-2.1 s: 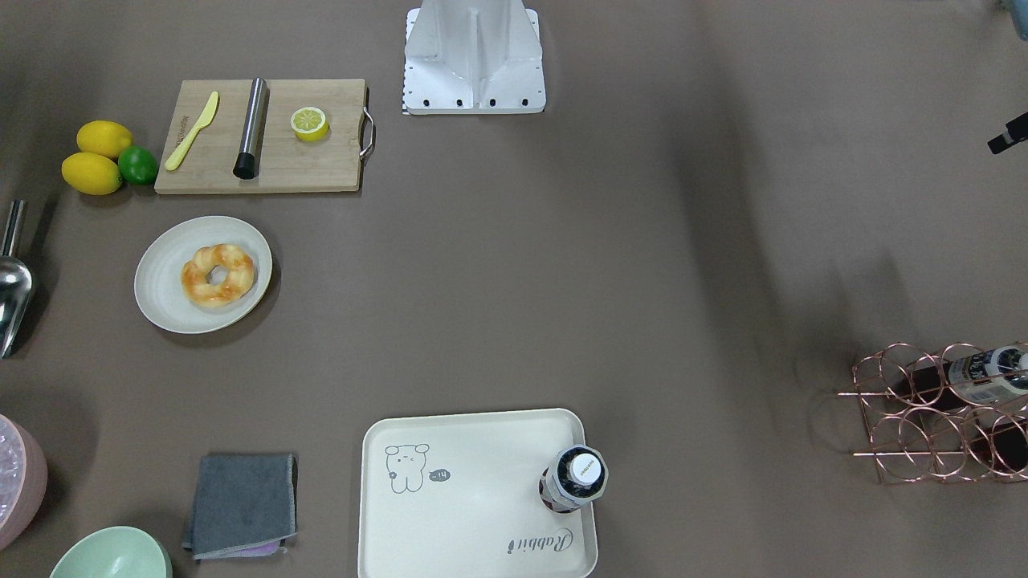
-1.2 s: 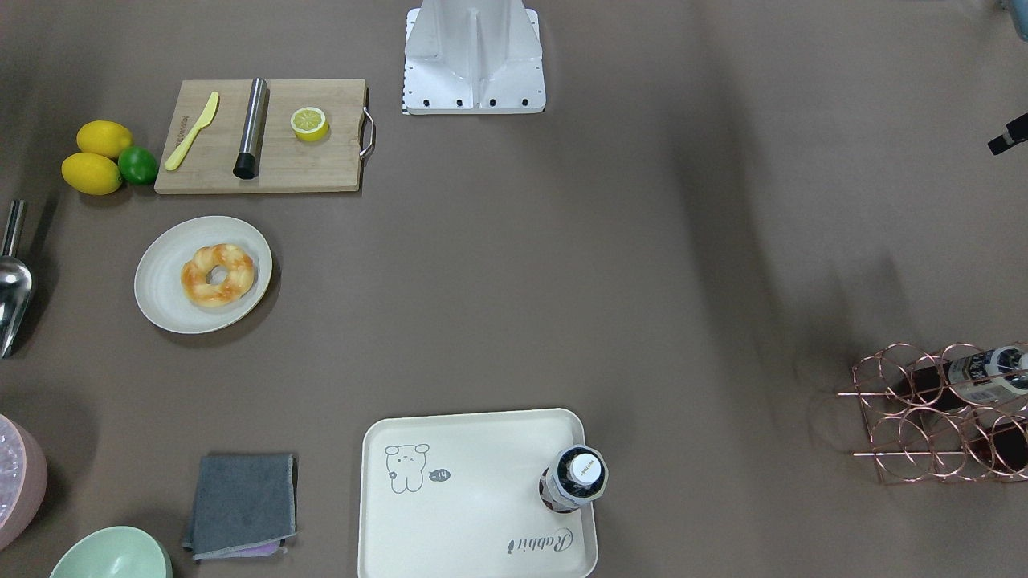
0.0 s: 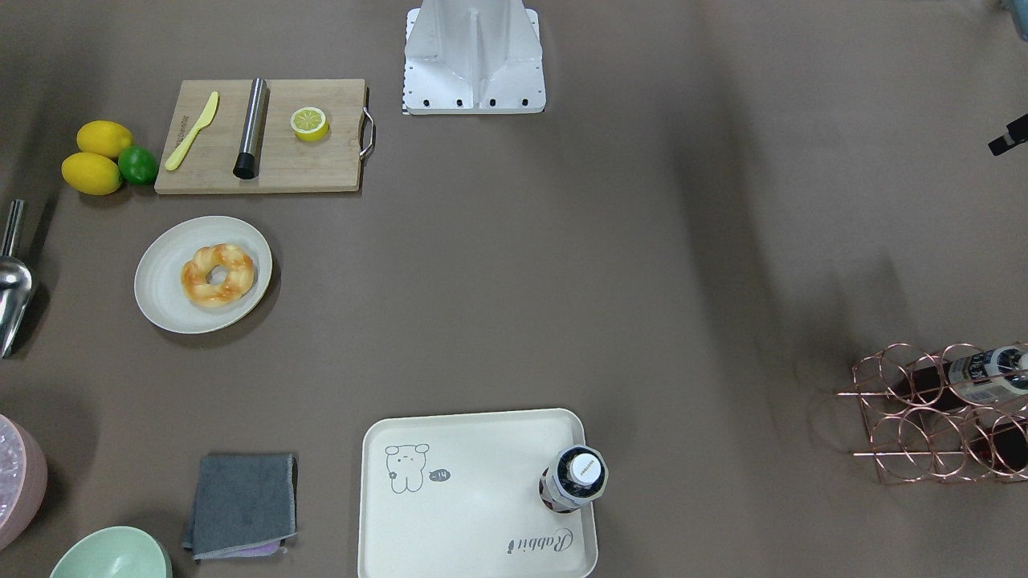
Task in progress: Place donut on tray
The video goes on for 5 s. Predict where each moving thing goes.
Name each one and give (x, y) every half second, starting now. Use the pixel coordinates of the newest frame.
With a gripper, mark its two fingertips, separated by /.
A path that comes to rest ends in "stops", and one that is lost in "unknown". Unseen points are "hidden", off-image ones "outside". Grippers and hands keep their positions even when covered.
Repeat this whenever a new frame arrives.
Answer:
white round plate: (202, 275) (202, 275) (202, 275) (202, 275) (202, 275) (202, 275) (213, 276) (245, 319) (289, 387) (360, 458) (407, 486)
golden donut: (217, 275) (217, 275) (217, 275) (217, 275) (217, 275) (217, 275) (228, 275) (261, 316) (305, 382) (375, 451) (422, 480)
robot's right gripper: outside outside outside (52, 259)/(1, 253) (142, 270)/(96, 263) (179, 264)/(142, 257) (165, 259)/(163, 258) (151, 269)/(150, 269) (197, 330)/(196, 329) (300, 415)/(299, 414) (370, 443)/(369, 443)

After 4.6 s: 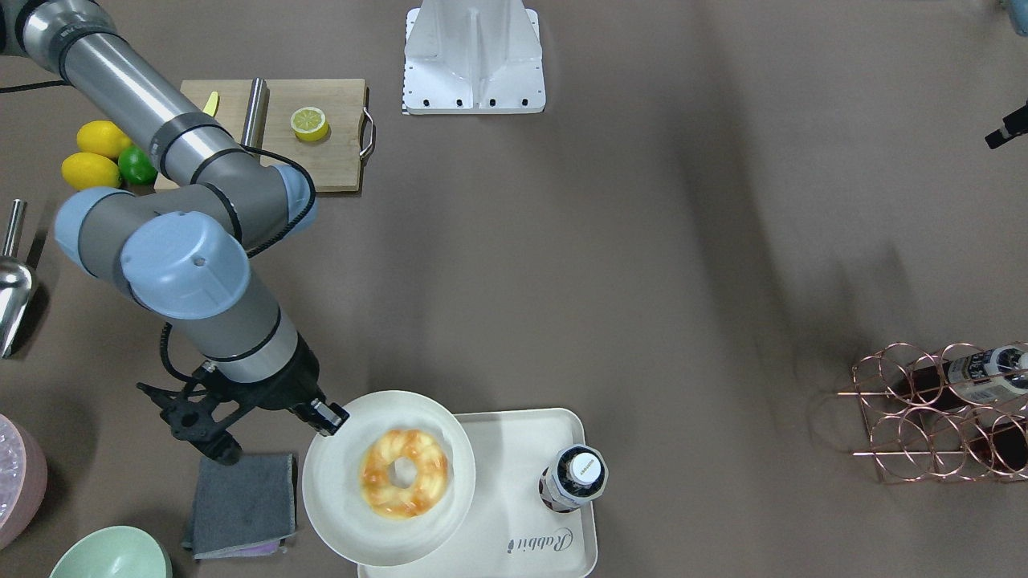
white round plate: (389, 478) (415, 489) (437, 498) stops
golden donut: (403, 472) (429, 483) (451, 492) stops
robot's right gripper: (326, 427)/(325, 426) (377, 446)/(376, 445) (388, 453)/(378, 445) (377, 441)/(328, 406) (234, 360)/(173, 334) (79, 285)/(8, 271) outside outside outside stops

